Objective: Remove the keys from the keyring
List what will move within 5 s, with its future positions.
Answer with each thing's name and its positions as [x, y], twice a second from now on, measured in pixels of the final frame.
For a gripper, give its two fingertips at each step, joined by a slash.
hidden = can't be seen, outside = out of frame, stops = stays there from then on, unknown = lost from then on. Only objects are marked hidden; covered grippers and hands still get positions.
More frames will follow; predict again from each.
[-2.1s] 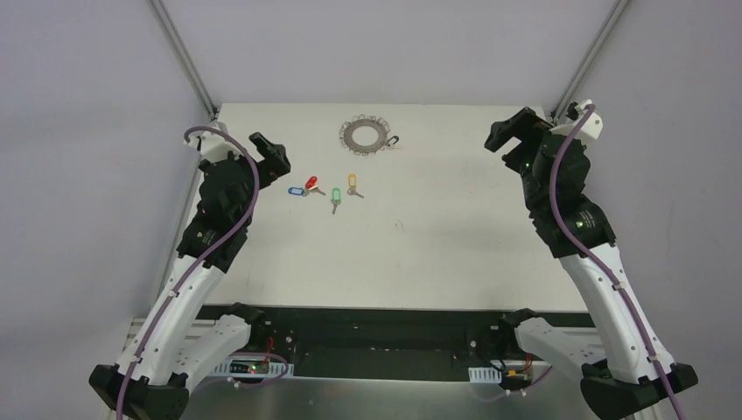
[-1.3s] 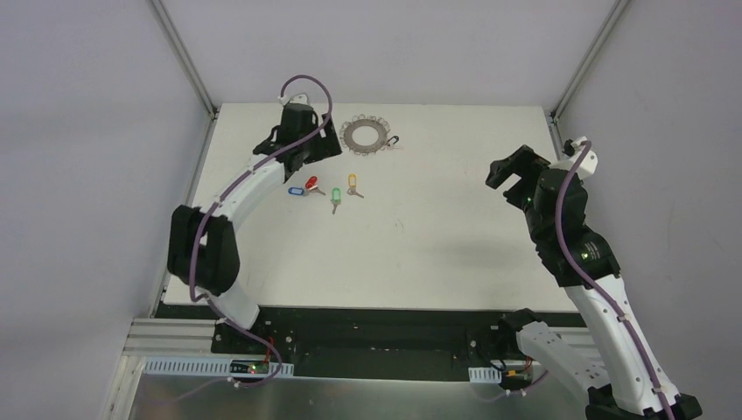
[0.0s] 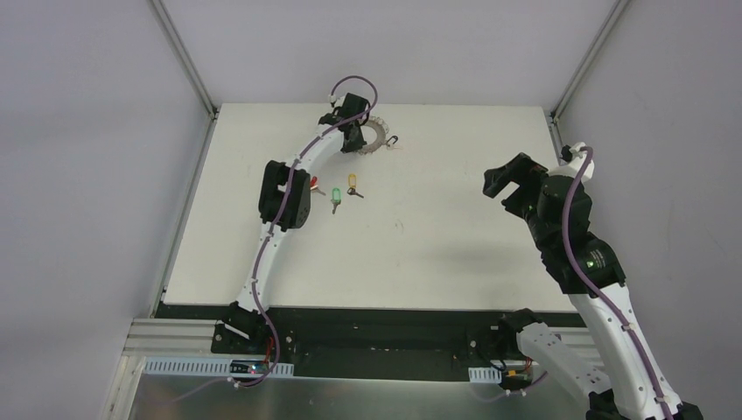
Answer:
metal disc keyring with small rings: [365, 135] [369, 154] [389, 176] [377, 227] [385, 247] [400, 249] [420, 232] [443, 200] [439, 163] [423, 157] [410, 160]
key with black tag: [392, 142] [388, 157] [402, 203] [377, 269] [381, 289] [396, 289] [419, 273] [435, 246] [424, 211] [409, 207] [396, 209]
robot's left gripper: [353, 148]/[354, 148] [364, 154]/[365, 154] [381, 158]/[382, 158] [379, 203]/[379, 204] [396, 230]/[396, 231] [409, 232]/[408, 234] [419, 217]/[419, 219] [388, 181]/[401, 218] [398, 193]/[411, 226] [405, 195]/[415, 225] [408, 202]/[411, 212]
robot's right gripper: [489, 171]/[522, 188] [480, 179]/[511, 195] [464, 206]/[493, 211] [423, 216]/[442, 211] [402, 231]/[420, 219] [393, 238]/[413, 222] [399, 228]/[401, 226] [441, 176]/[448, 175] [445, 131]/[452, 131] [422, 127]/[430, 126] [404, 134]/[411, 132]

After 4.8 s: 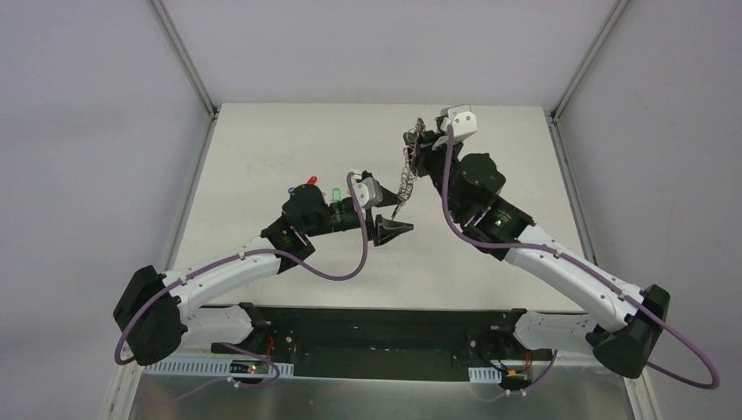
metal disc keyring with small rings: [412, 160] [407, 160] [407, 159] [407, 159] [404, 166] [379, 224] [392, 213] [397, 252] [376, 275] stops
robot's left gripper: [407, 197]/[414, 222] [403, 199]/[406, 209] [403, 201]/[405, 207] [402, 200]/[404, 206] [400, 200]/[401, 202] [385, 200]/[386, 202] [385, 214]/[386, 215] [390, 240]/[390, 242] stops
robot's right gripper: [408, 132]/[415, 130] [404, 132]/[411, 130] [405, 129]/[413, 127] [406, 129]/[413, 127] [408, 130]/[416, 128] [454, 178]/[489, 182] [457, 217]/[484, 215] [419, 233]/[443, 222] [393, 254]/[405, 240] [395, 260]/[401, 248] [391, 258]/[396, 247]

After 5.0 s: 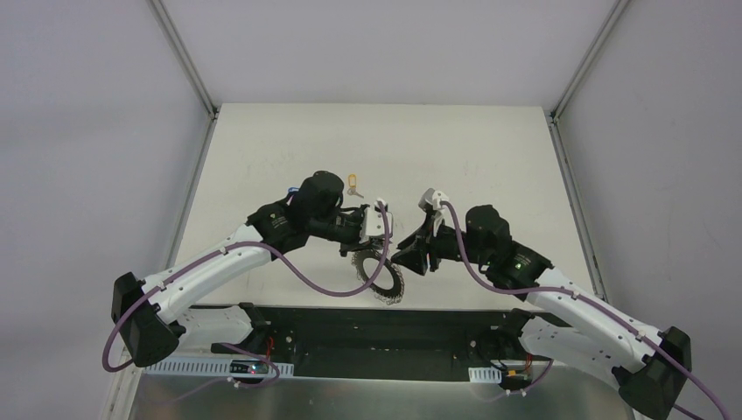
metal disc keyring with small rings: [378, 274] [372, 276] [379, 266] [392, 253] [395, 237] [404, 253] [399, 261] [394, 265] [400, 256] [398, 244] [398, 239]
robot's left gripper: [385, 240]/[385, 242] [382, 238]/[382, 240] [384, 229]/[384, 231] [384, 222]/[384, 224] [386, 216]/[387, 218] [388, 231]/[388, 233] [393, 237]/[393, 239] [394, 239]/[394, 241] [393, 238]/[393, 240] [396, 235]/[396, 237] [398, 234]/[398, 236]
robot's right gripper: [391, 259]/[397, 247] [390, 266]/[396, 252] [389, 268]/[394, 257] [403, 244]/[404, 243] [406, 253]/[420, 241] [408, 248]/[417, 238] [394, 248]/[401, 235] [391, 250]/[393, 246] [402, 246]/[402, 246] [410, 232]/[410, 232] [414, 230]/[414, 230]

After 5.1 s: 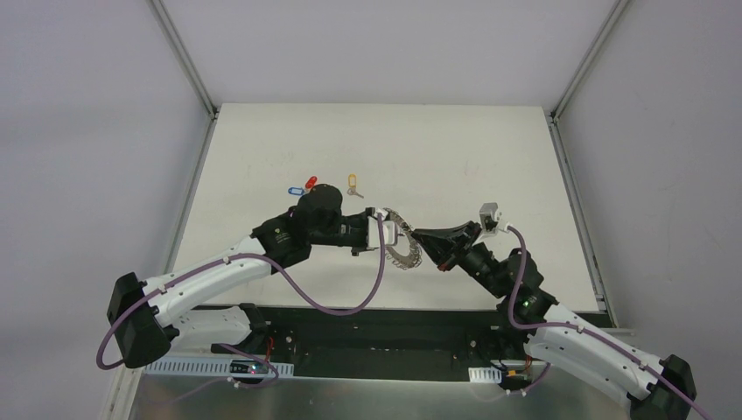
metal disc keyring with small rings: [399, 239] [398, 246] [395, 264] [397, 274] [395, 264] [396, 272] [396, 271] [391, 274] [391, 267] [395, 256] [394, 261]
robot's right gripper: [414, 229]/[414, 229] [411, 236]/[418, 228] [407, 257]/[414, 243] [401, 261]/[408, 245] [395, 258]/[398, 247] [399, 253]/[399, 253] [408, 243]/[408, 243] [395, 253]/[395, 253] [391, 253]/[391, 253] [397, 238]/[397, 238] [409, 242]/[415, 236]

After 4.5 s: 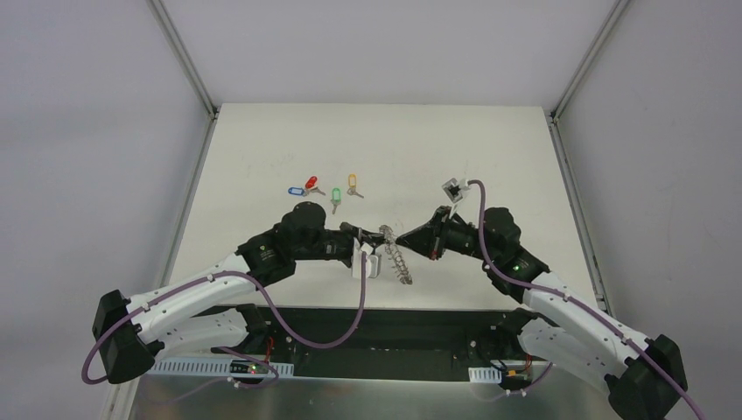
metal disc keyring with small rings: [395, 255] [394, 261] [392, 266] [394, 269] [397, 272] [391, 266] [392, 263] [389, 267] [388, 267] [387, 269] [385, 273]
robot's right gripper: [397, 238]/[397, 238] [410, 242]/[415, 236] [408, 250]/[412, 238] [399, 251]/[401, 238] [392, 254]/[392, 250] [397, 248]/[397, 248] [405, 249]/[408, 241] [400, 251]/[404, 238] [391, 258]/[393, 245] [393, 251]/[393, 251] [405, 247]/[405, 245]

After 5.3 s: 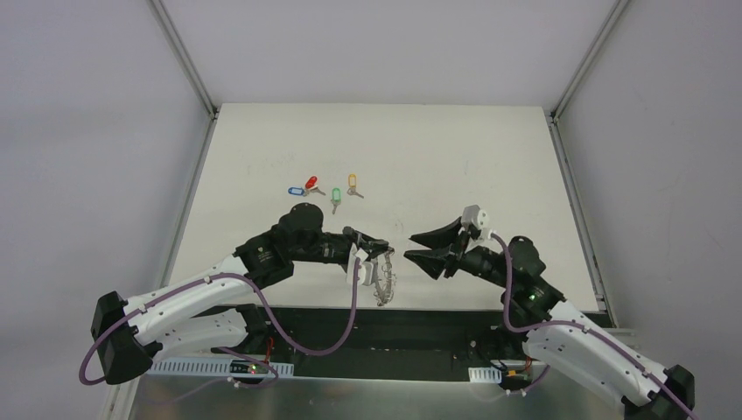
metal disc keyring with small rings: [384, 276] [399, 268] [397, 270] [397, 269] [393, 271] [393, 274] [395, 273] [398, 268] [401, 263] [390, 272] [397, 272]
robot's right gripper: [404, 252]/[410, 238] [398, 259]/[401, 243] [394, 262]/[395, 249] [389, 256]/[390, 247] [392, 265]/[393, 248] [391, 266]/[391, 255] [391, 257]/[391, 257] [402, 253]/[402, 253] [409, 244]/[409, 244] [407, 248]/[413, 236] [394, 257]/[396, 244]

